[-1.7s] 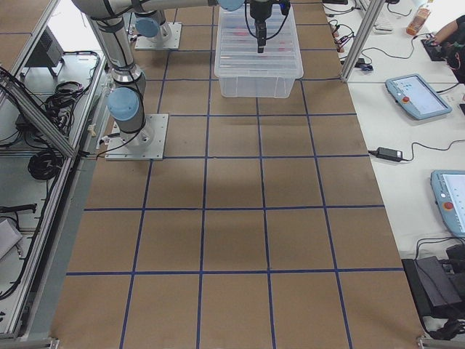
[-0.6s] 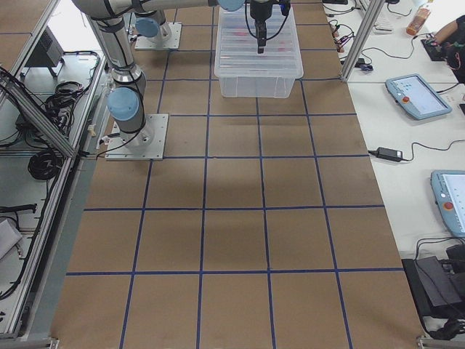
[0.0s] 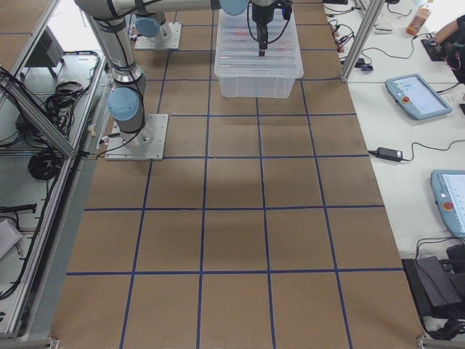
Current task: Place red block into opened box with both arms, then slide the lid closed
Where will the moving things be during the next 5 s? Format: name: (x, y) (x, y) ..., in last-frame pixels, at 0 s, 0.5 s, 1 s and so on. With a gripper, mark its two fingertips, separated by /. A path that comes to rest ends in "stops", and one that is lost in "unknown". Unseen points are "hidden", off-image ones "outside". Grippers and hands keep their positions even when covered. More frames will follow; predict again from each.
clear plastic box lid: (258, 38) (258, 39) (259, 41) (259, 46) (260, 56) (260, 62) (261, 66) stops
robot's left gripper: outside outside outside outside outside outside outside (249, 1)/(251, 6) (252, 8)/(255, 14) (255, 14)/(257, 18) (258, 6)/(260, 9)
robot's right gripper: (260, 43)/(262, 57) (262, 67)/(265, 81) (263, 75)/(265, 88) (265, 85)/(268, 96) (268, 95)/(273, 107) (270, 109)/(276, 122) (270, 111)/(276, 124) (273, 81)/(278, 95) (266, 40)/(266, 55) (256, 41)/(255, 55) (253, 41)/(253, 55)

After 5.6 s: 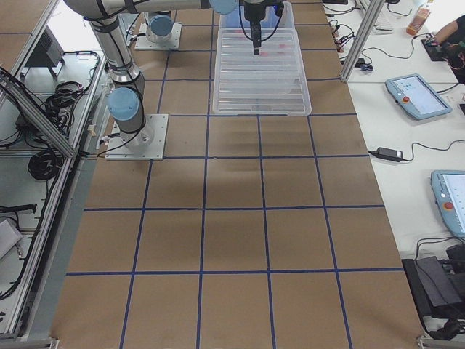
clear plastic box lid: (261, 70) (261, 70) (261, 70) (261, 70) (261, 70) (261, 70) (261, 70) (261, 70) (261, 70) (260, 62) (260, 51)
robot's left gripper: outside (259, 2)/(258, 4) (259, 22)/(259, 25) (254, 32)/(254, 35) (257, 28)/(258, 33) (262, 9)/(263, 18) outside outside outside stops
robot's right gripper: (255, 41)/(257, 54) (260, 39)/(263, 53) (260, 40)/(263, 53) (260, 40)/(262, 54) (262, 46)/(264, 60) (269, 73)/(273, 89) (262, 108)/(268, 127) (253, 128)/(256, 147) (253, 126)/(253, 143) (255, 113)/(255, 130) (257, 98)/(256, 114)

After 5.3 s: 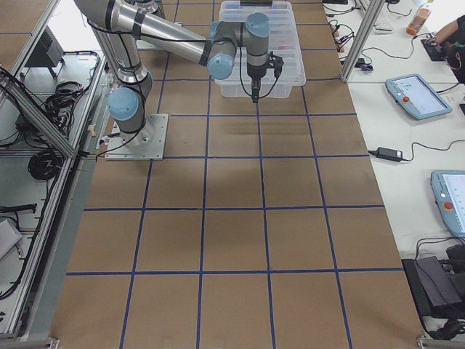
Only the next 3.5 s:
robot's right gripper: (257, 88)/(256, 103) (258, 77)/(257, 91) (259, 58)/(258, 72) (259, 39)/(259, 54) stops

